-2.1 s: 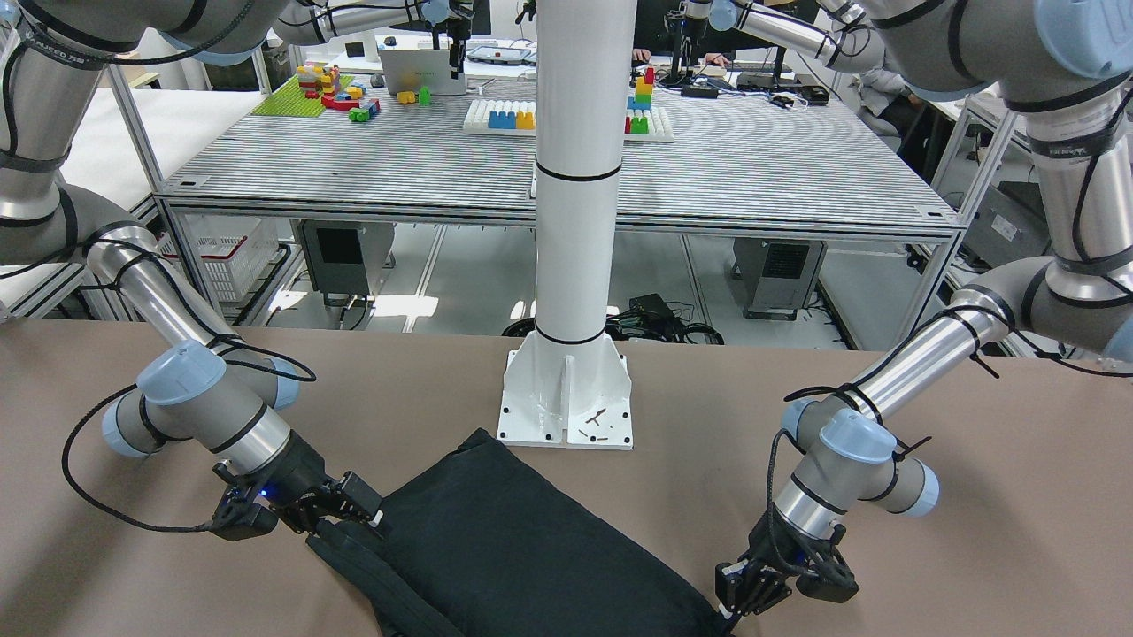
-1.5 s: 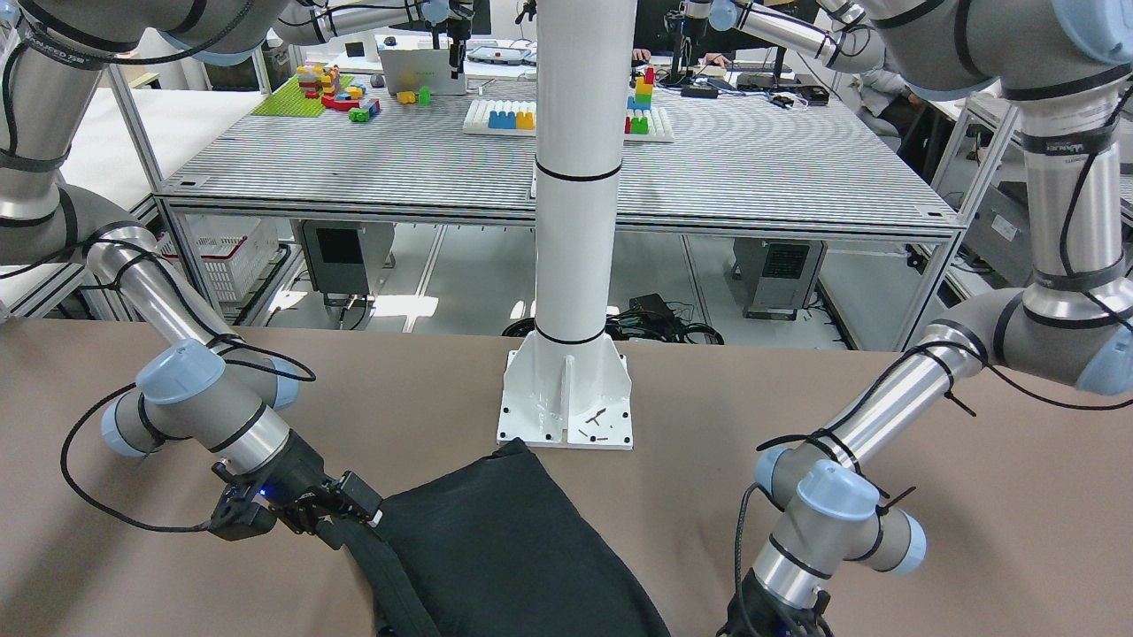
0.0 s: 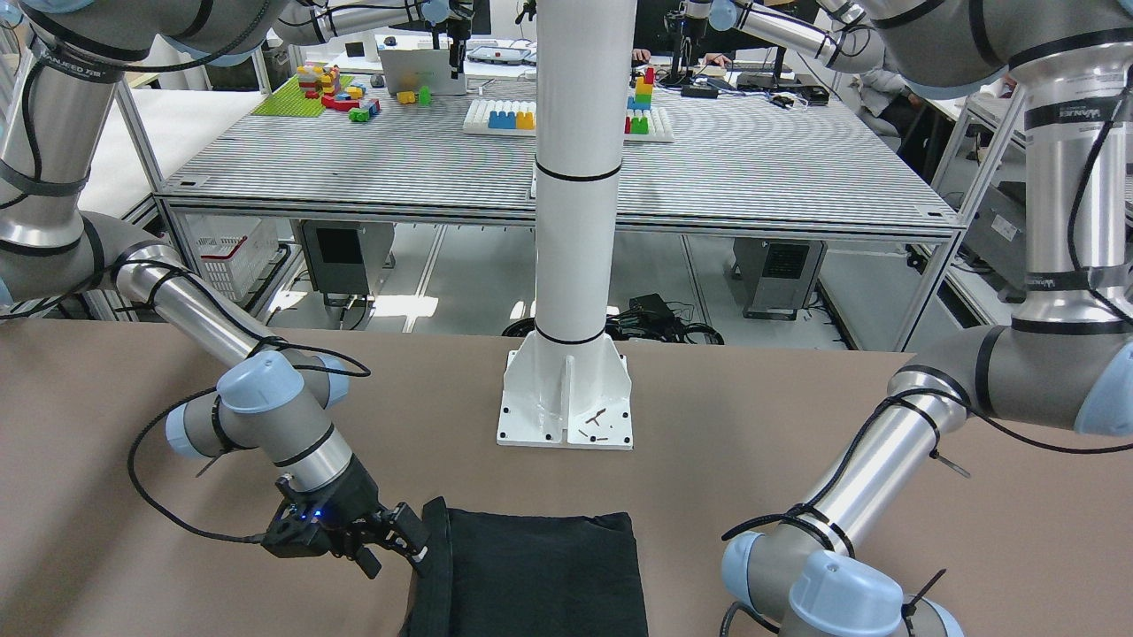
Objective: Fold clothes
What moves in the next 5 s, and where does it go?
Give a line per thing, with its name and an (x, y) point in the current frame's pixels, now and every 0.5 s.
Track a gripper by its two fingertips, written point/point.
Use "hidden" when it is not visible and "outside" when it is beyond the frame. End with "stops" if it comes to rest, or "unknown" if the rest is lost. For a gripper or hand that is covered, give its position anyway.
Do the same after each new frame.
left gripper: (421, 556)/(374, 573) (445, 553)/(397, 568) (462, 552)/(421, 563) (469, 550)/(444, 560) (475, 546)/(465, 555) (478, 537)/(469, 544) (476, 538)/(467, 545) (473, 541)/(464, 548) stops
right gripper: outside outside outside outside outside outside (661, 620)/(713, 629) (631, 558)/(678, 568) (605, 506)/(647, 517) (600, 506)/(641, 517) (598, 513)/(635, 522)

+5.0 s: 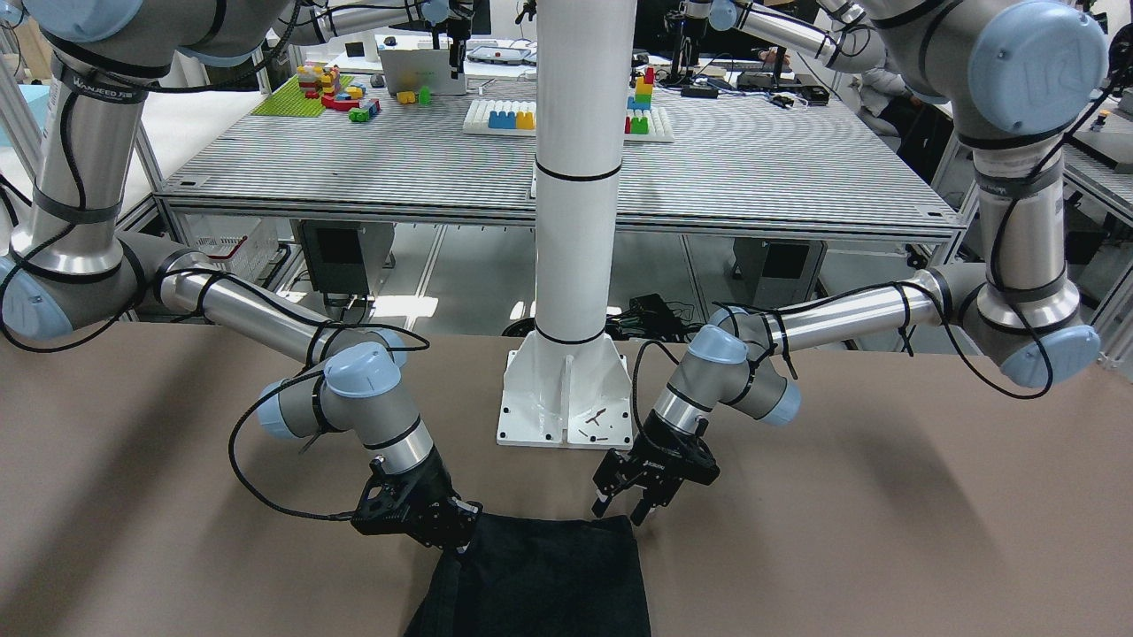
black garment: (538, 591) (538, 590) (527, 579) (517, 567) (509, 561) (503, 557) (490, 582) (478, 607) (465, 631) hidden hidden
left gripper: (469, 545)/(460, 552) (469, 544)/(460, 551) (461, 524)/(452, 531) (452, 504)/(444, 511) (449, 496)/(440, 503) (448, 494)/(439, 501) (438, 540)/(428, 544) (428, 585)/(416, 588) (419, 631)/(405, 631) outside outside
right gripper: (598, 513)/(635, 522) (616, 516)/(630, 527) (614, 506)/(625, 514) (612, 495)/(620, 501) (600, 490)/(607, 497) (584, 488)/(591, 495) outside outside outside outside outside

